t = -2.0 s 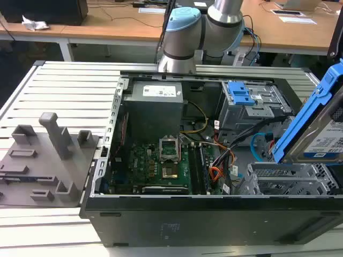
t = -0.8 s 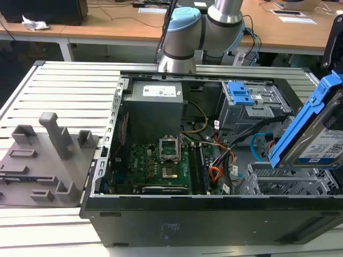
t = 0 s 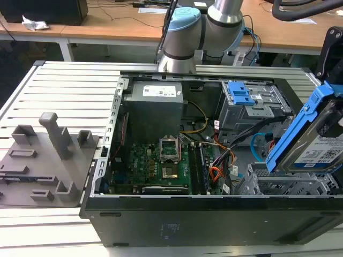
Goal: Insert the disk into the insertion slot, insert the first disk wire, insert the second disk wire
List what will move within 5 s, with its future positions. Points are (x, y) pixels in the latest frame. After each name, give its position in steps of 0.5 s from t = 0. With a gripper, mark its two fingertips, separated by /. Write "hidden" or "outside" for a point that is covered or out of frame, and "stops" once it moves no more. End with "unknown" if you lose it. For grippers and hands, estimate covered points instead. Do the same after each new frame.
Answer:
hard disk in blue caddy: (325, 133) (323, 136) (319, 136) (315, 136) (312, 139) (309, 141) (308, 142) (307, 142) (306, 144) (304, 146) (303, 147)
gripper: (316, 116)/(327, 131) (311, 122)/(322, 136) (307, 121)/(317, 135) (303, 123)/(312, 137) (299, 125)/(308, 139) (297, 128)/(305, 142) (295, 130)/(303, 144) (295, 131)/(303, 144) (292, 135)/(300, 148) (291, 136)/(299, 149) (291, 137)/(298, 150)

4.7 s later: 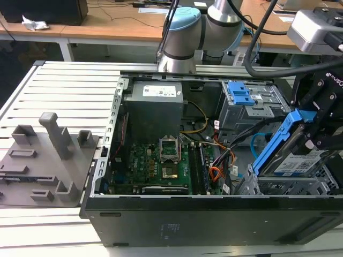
hard disk in blue caddy: (303, 147) (303, 147) (302, 148) (301, 149) (300, 150) (300, 150) (288, 166) (277, 182) stops
gripper: (291, 136)/(299, 150) (290, 137)/(298, 151) (289, 138)/(297, 152) (288, 140)/(296, 153) (288, 141)/(295, 154) (288, 141)/(295, 154) (287, 140)/(295, 156) (287, 141)/(295, 155) (290, 146)/(292, 150) stops

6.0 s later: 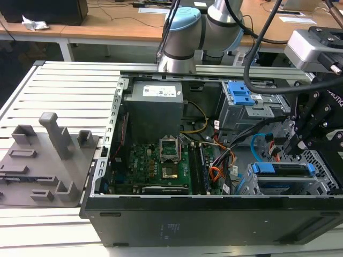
gripper: (292, 150)/(292, 150) (290, 152)/(290, 152) (288, 154)/(289, 154) (287, 157)/(287, 157) (289, 159)/(290, 159) (289, 160)/(289, 160) (289, 160)/(289, 160) (289, 160)/(289, 160) (287, 157)/(291, 163) (289, 154)/(295, 165) (294, 149)/(299, 159)

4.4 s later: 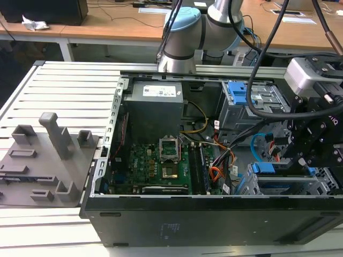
gripper: (288, 155)/(293, 165) (292, 150)/(298, 161) (299, 142)/(305, 152) (301, 139)/(307, 149) (298, 134)/(304, 143) (292, 124)/(297, 133) (287, 117)/(292, 126) (285, 117)/(289, 126) (283, 120)/(288, 128) (282, 122)/(286, 130) (281, 124)/(285, 132)

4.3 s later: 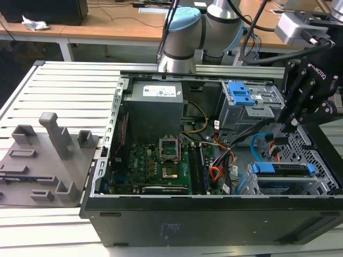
gripper: (282, 121)/(287, 129) (281, 123)/(286, 131) (280, 124)/(285, 133) (279, 126)/(284, 134) (279, 127)/(283, 135) (278, 128)/(282, 137) (278, 131)/(282, 139) (277, 133)/(281, 141) (277, 134)/(281, 142) (278, 136)/(280, 140) (278, 137)/(280, 139)

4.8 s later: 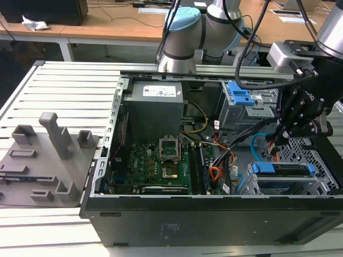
multicoloured power wire with black plug: (275, 148) (277, 150) (279, 151) (281, 153) (282, 155) (283, 156) (283, 157) stops
gripper: (278, 137)/(280, 139) (279, 137)/(281, 139) (282, 137)/(283, 140) (286, 145)/(287, 147) (290, 152)/(291, 155) (291, 154)/(292, 157) (291, 154)/(292, 157) (291, 154)/(292, 157) (291, 157)/(293, 160) stops

